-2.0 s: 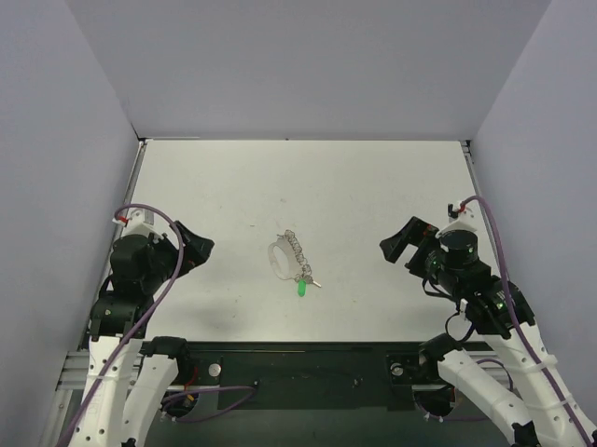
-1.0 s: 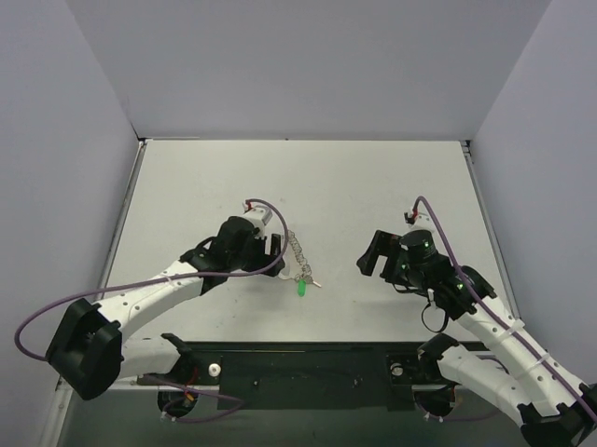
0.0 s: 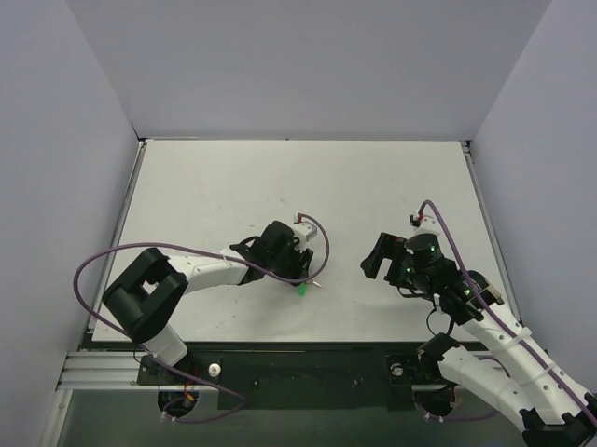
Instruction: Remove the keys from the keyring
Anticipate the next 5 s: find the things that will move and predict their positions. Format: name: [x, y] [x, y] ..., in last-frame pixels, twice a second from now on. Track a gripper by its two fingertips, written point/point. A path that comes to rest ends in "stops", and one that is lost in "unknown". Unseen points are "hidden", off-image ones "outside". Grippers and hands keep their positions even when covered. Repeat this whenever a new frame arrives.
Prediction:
metal keyring holder with key and green tag: [291, 261] [292, 261] [294, 262] [296, 263] [302, 264] [307, 264] [311, 264] [314, 262] [313, 254] [310, 252] [312, 248]
robot's left gripper: [294, 269]/[307, 278] [301, 270]/[307, 275] [305, 274]/[305, 274] [307, 270]/[307, 270] [306, 267]/[306, 267] [307, 258]/[307, 258] [307, 245]/[307, 245] [312, 231]/[312, 231] [312, 223]/[312, 223] [306, 217]/[306, 217] [302, 201]/[302, 201]
robot's right gripper: [363, 264]/[395, 272] [363, 264]/[395, 271] [364, 267]/[396, 274] [353, 264]/[381, 270] [343, 258]/[366, 264] [332, 254]/[349, 261] [329, 241]/[340, 249] [328, 234]/[332, 241] [326, 243]/[326, 245] [332, 248]/[329, 247] [326, 250]/[325, 246]

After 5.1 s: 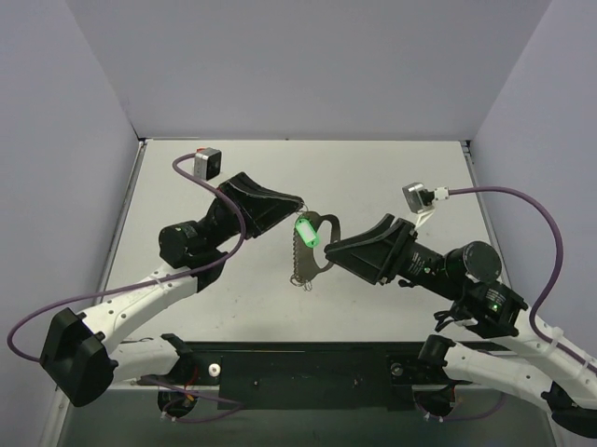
metal keyring holder with key and green tag: [312, 247] [315, 256] [310, 256] [317, 260] [325, 265] [328, 266] [329, 266] [327, 263] [323, 262] [312, 264] [314, 263]
robot's left gripper: [301, 200]/[301, 200] [303, 202]/[303, 202] [318, 198]/[318, 198] [313, 206]/[313, 206] [321, 210]/[321, 210] [324, 212]/[324, 212] [330, 211]/[330, 211] [331, 209]/[331, 209] [323, 205]/[323, 205] [319, 209]/[319, 209] [315, 215]/[315, 215]
robot's right gripper: [324, 251]/[323, 245] [322, 246]/[325, 235] [320, 248]/[327, 237] [340, 241]/[345, 230] [321, 232]/[328, 223] [328, 238]/[333, 229] [327, 236]/[331, 228] [332, 234]/[331, 228] [331, 229]/[324, 224] [308, 249]/[299, 242] [329, 233]/[327, 231]

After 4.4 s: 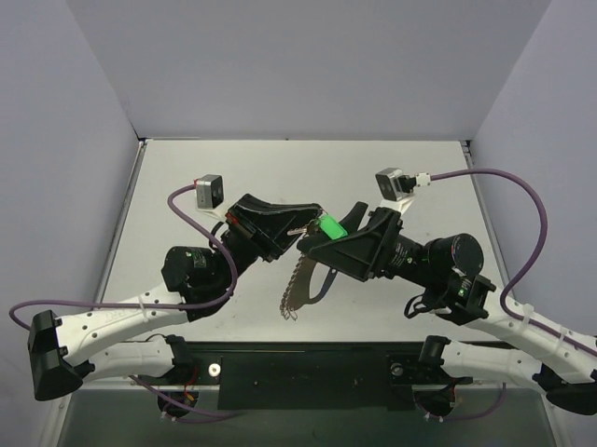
metal keyring holder with key and green tag: [312, 264] [314, 263] [316, 262] [320, 260] [326, 257] [326, 249] [324, 249] [324, 247] [326, 246] [325, 248] [327, 251]
robot's left gripper: [320, 207]/[320, 207] [315, 215]/[315, 215] [309, 213]/[309, 213] [304, 213]/[304, 213] [306, 213]/[306, 213] [308, 209]/[308, 209] [309, 208]/[309, 208] [307, 209]/[307, 209] [308, 210]/[308, 210] stops
robot's right gripper: [307, 248]/[298, 240] [330, 234]/[327, 232] [315, 239]/[316, 238] [310, 245]/[307, 240] [329, 227]/[316, 223] [344, 237]/[345, 236] [304, 262]/[317, 254] [306, 247]/[326, 237] [307, 241]/[325, 233] [319, 237]/[323, 235] [330, 234]/[334, 232]

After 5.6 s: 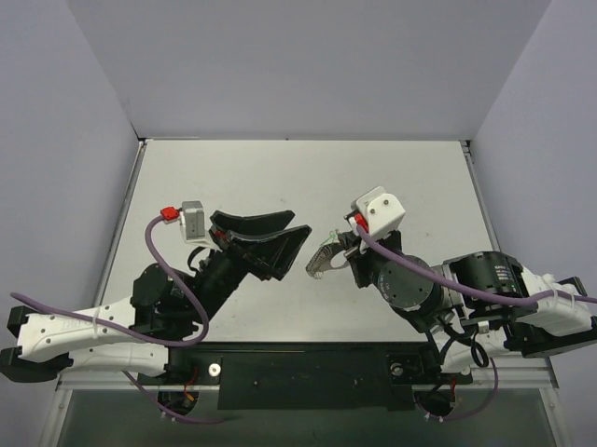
metal keyring holder with key and green tag: [328, 255] [328, 286] [344, 291] [331, 302] [325, 306] [323, 307] [322, 309] [326, 307] [330, 306] stops
robot's left gripper: [291, 212]/[308, 225] [277, 237]/[290, 259] [317, 264]/[327, 294] [312, 266]/[320, 291] [311, 259]/[318, 281] [319, 268]/[324, 289] [327, 276]/[329, 292] [330, 276]/[332, 288] [334, 286]/[334, 286] stops
robot's right gripper: [340, 236]/[344, 233] [347, 260]/[350, 256] [350, 272]/[352, 268] [339, 280]/[341, 276] [336, 283]/[338, 279] [336, 283]/[338, 279] [336, 283]/[338, 279] [335, 283]/[337, 279] [335, 284]/[337, 280] [335, 283]/[337, 279] [318, 300]/[331, 274]

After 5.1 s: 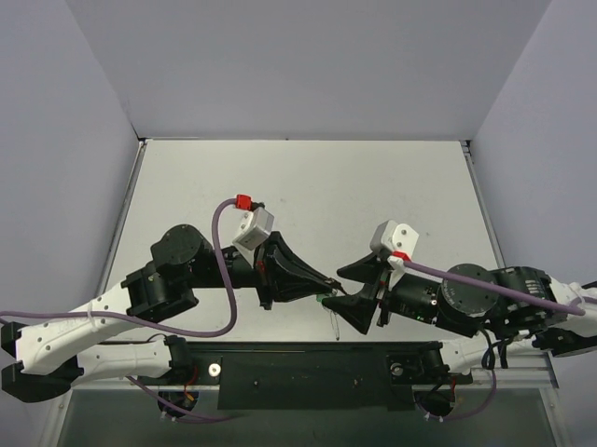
metal keyring holder with key and green tag: [332, 307] [320, 312] [319, 315] [318, 318] [320, 317] [326, 308] [327, 295] [328, 298] [326, 305] [321, 304] [307, 314]
robot's left gripper: [332, 285]/[332, 285] [328, 290]/[328, 290] [326, 296]/[326, 296] [326, 301]/[326, 301] [327, 300]/[327, 300] [323, 278]/[326, 302] [304, 266]/[316, 287] [294, 273]/[309, 290] [298, 269]/[304, 280] [308, 280]/[312, 294] [312, 283]/[315, 292]
robot's right gripper: [323, 297]/[336, 271] [338, 287]/[349, 263] [330, 298]/[338, 281] [328, 297]/[333, 286] [327, 295]/[329, 291] [334, 289]/[336, 285] [331, 271]/[334, 269] [333, 278]/[336, 276] [324, 290]/[326, 288] [318, 287]/[320, 285] [316, 288]/[318, 286]

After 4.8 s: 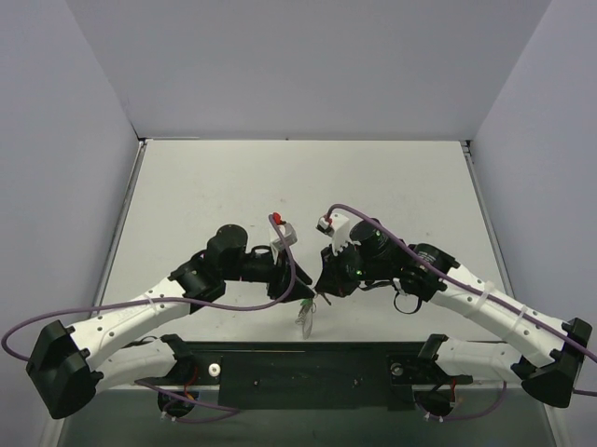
metal keyring holder with key and green tag: [307, 315] [308, 313] [309, 310] [312, 307] [316, 304] [315, 297] [313, 296] [310, 293] [305, 288] [307, 289] [299, 293]
robot's left gripper: [311, 282]/[314, 294] [313, 285]/[314, 290] [313, 289]/[313, 289] [315, 289]/[315, 289] [316, 287]/[316, 287] [316, 281]/[316, 281] [314, 277]/[314, 277] [312, 271]/[312, 271] [307, 265]/[307, 265] [296, 264]/[305, 266] [292, 255]/[303, 266]
robot's right gripper: [317, 287]/[319, 286] [316, 288]/[318, 286] [316, 288]/[318, 286] [316, 288]/[318, 286] [316, 283]/[318, 282] [315, 275]/[317, 274] [315, 273]/[317, 272] [314, 267]/[317, 266] [308, 261]/[311, 261] [305, 261]/[308, 261] [302, 271]/[304, 270]

